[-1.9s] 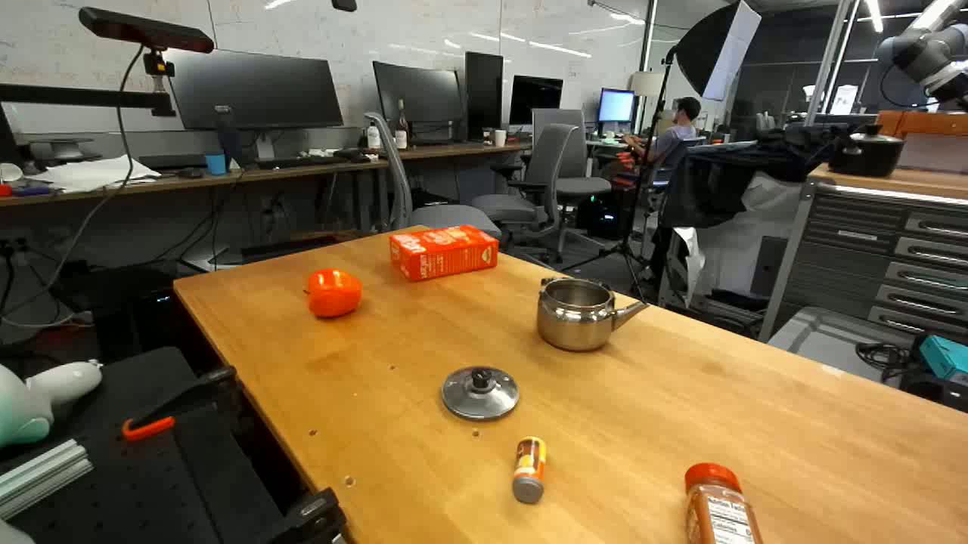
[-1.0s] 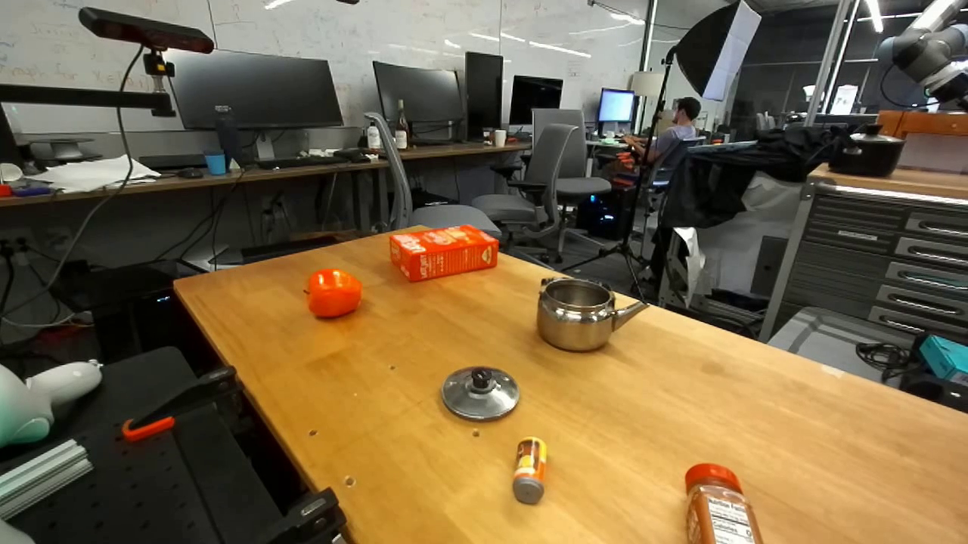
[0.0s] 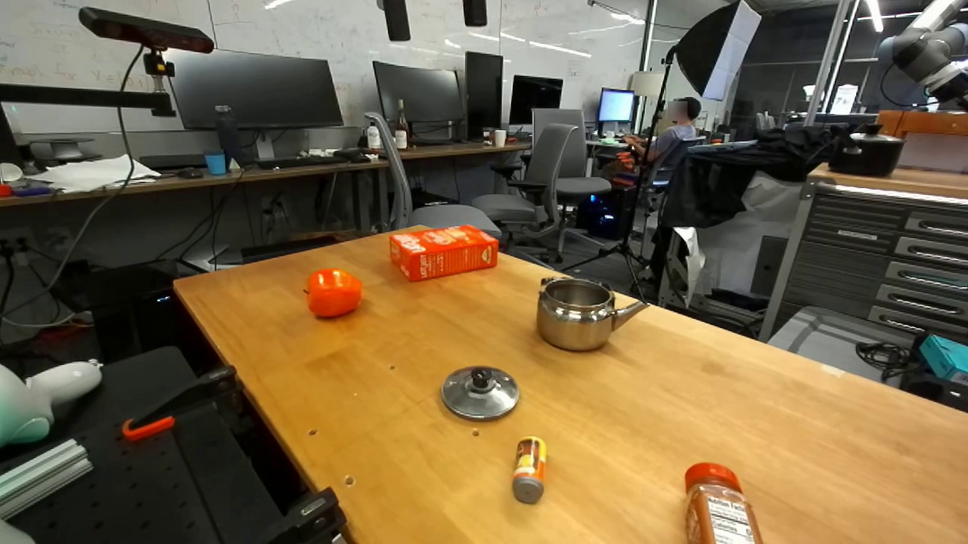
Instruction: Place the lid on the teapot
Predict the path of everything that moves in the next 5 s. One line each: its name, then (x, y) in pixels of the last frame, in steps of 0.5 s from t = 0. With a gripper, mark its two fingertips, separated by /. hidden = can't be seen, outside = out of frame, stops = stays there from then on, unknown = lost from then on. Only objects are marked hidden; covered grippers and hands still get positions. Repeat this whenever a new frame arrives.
gripper: (477, 24)/(405, 40) (493, 75)/(423, 78) (511, 144)/(445, 140) (507, 201)/(445, 192) (503, 239)/(444, 225) (502, 268)/(444, 250) (496, 307)/(438, 287) (498, 349)/(439, 330) (505, 358)/(446, 339) (512, 366)/(454, 347) (512, 381)/(454, 360)

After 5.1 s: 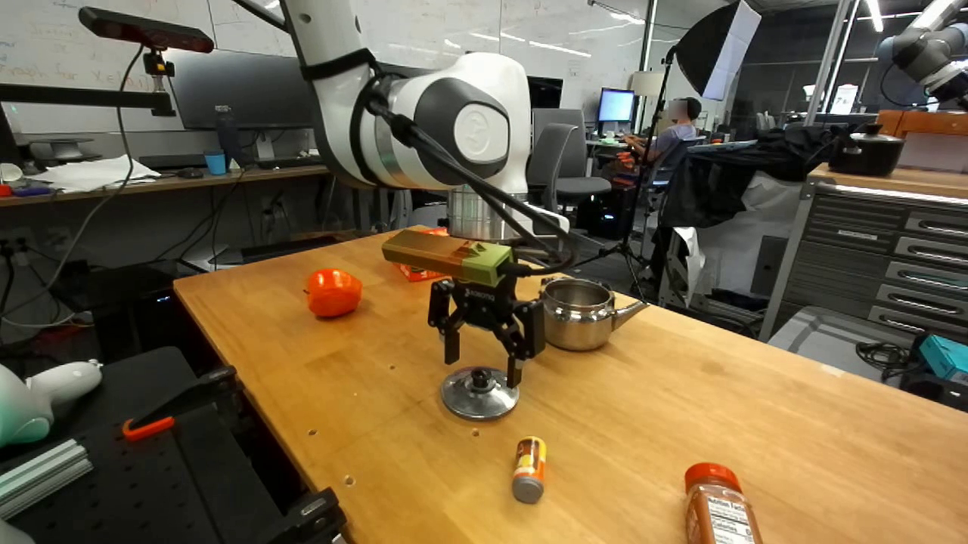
round metal lid with black knob: (479, 393) (482, 392) (485, 390) (488, 376) (493, 351) (497, 319) (508, 280) (515, 240) (531, 216) (551, 214) (567, 214)
gripper: (511, 384)/(453, 363) (498, 391)/(461, 378) (494, 383)/(476, 377) (493, 380)/(475, 374) (501, 344)/(483, 339) (506, 312)/(487, 309) (517, 271)/(499, 270) (524, 233)/(506, 232) (541, 208)/(523, 208) (565, 199)/(547, 198) (576, 208)/(559, 206)

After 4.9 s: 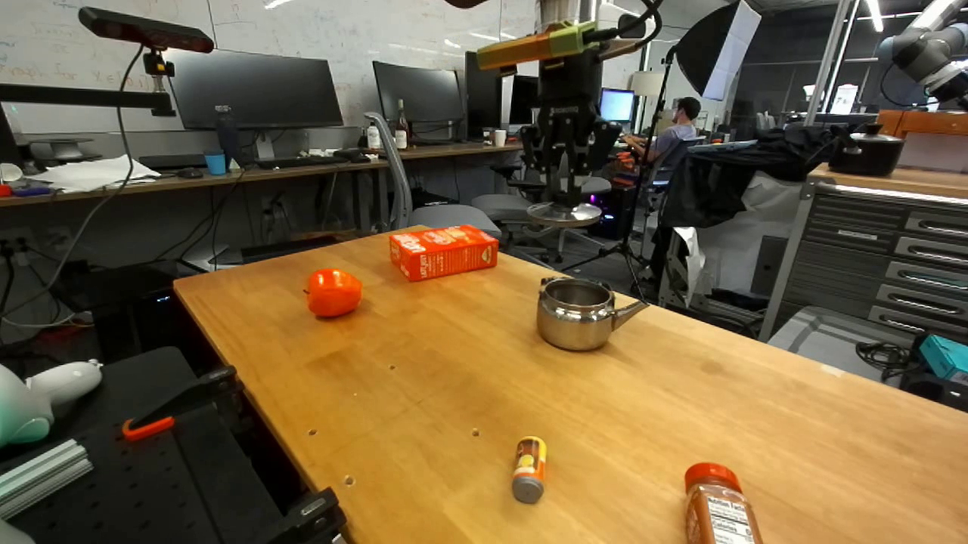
round metal lid with black knob: (566, 213) (571, 218) (585, 221) (589, 234) (590, 247) (586, 262) (583, 274) (581, 281) stops
gripper: (574, 205)/(557, 204) (581, 212)/(564, 210) (594, 215)/(578, 212) (601, 229)/(585, 225) (601, 244)/(585, 240) (595, 261)/(580, 256) (592, 270)/(577, 265) (590, 276)/(575, 271) (591, 278)/(576, 273) stops

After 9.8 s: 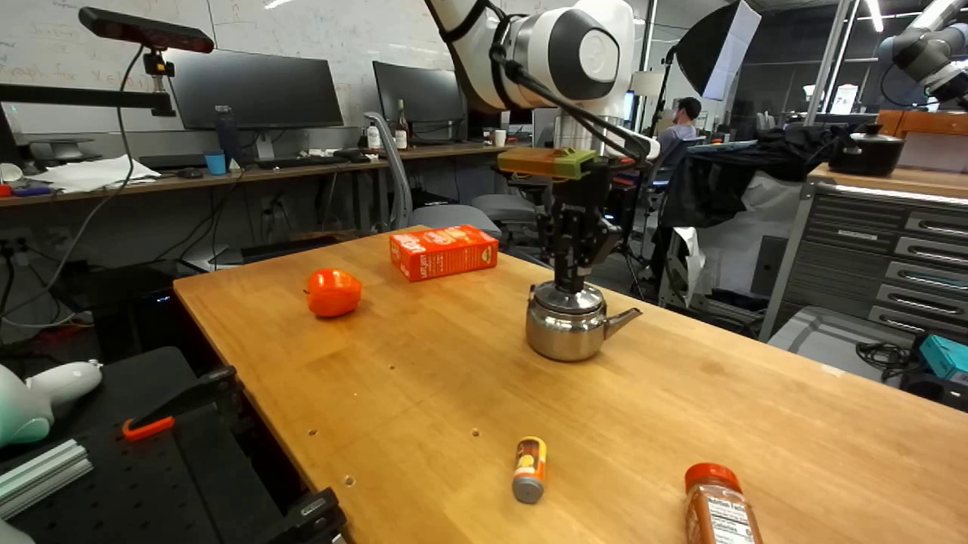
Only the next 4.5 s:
gripper: (576, 291)/(562, 286) (577, 294)/(563, 288) (578, 297)/(564, 292) (587, 336)/(551, 320) (591, 334)/(546, 314) (581, 300)/(534, 286) (561, 245)/(512, 237) stops

